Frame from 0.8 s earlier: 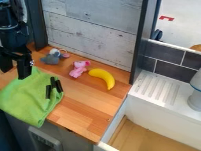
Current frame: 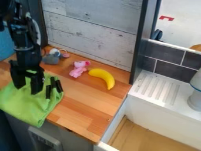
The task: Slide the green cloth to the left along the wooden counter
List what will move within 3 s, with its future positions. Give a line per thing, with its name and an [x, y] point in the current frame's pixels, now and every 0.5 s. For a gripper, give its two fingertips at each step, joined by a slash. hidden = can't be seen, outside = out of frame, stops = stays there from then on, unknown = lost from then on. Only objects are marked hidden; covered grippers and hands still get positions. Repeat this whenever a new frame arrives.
green cloth: [30, 96] [29, 92] [24, 83] [19, 76] [15, 73] stops
black robot gripper: [19, 88]/[35, 94] [23, 90]/[38, 95] [17, 81]/[33, 86] [11, 73]/[27, 78] [6, 71]/[21, 77] [22, 62]/[38, 67] [56, 61]/[73, 66]

